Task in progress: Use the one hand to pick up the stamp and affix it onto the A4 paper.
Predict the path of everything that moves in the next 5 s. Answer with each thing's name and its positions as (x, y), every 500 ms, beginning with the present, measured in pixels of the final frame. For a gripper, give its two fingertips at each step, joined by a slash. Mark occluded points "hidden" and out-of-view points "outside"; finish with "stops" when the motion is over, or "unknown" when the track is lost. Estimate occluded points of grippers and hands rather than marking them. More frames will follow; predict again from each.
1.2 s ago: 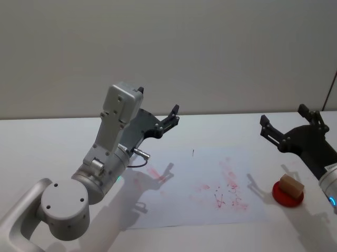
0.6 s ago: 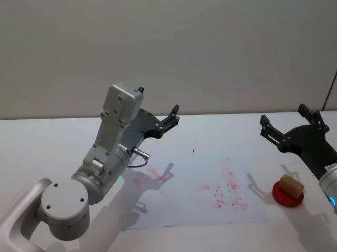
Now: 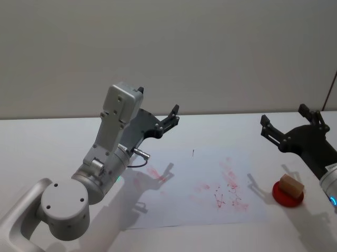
wooden block stamp: (291, 186) (291, 186) (291, 186) (291, 186) (291, 186) (291, 186) (292, 186) (288, 182) (274, 172) (244, 165) (235, 183)
robot's right gripper: (263, 120)/(299, 109) (279, 129)/(313, 118) (281, 157)/(312, 144) (283, 177)/(312, 162) (279, 187)/(308, 172) (275, 192)/(303, 176) (280, 189)/(296, 180) (284, 187)/(291, 183) (268, 172)/(274, 168) (238, 167)/(243, 163) (230, 184)/(235, 179)

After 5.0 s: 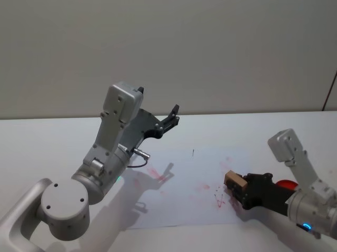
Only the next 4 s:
wooden block stamp: (235, 183) (232, 174) (230, 165) (245, 142) (267, 149) (283, 162) (288, 172) (289, 182) (289, 184)
robot's right gripper: (230, 184)/(235, 179) (226, 191)/(231, 186) (222, 177)/(228, 172) (238, 138)/(244, 135) (265, 152)/(271, 149) (276, 164)/(283, 160) (282, 175)/(288, 172) (282, 180)/(289, 176) (275, 185)/(295, 173)

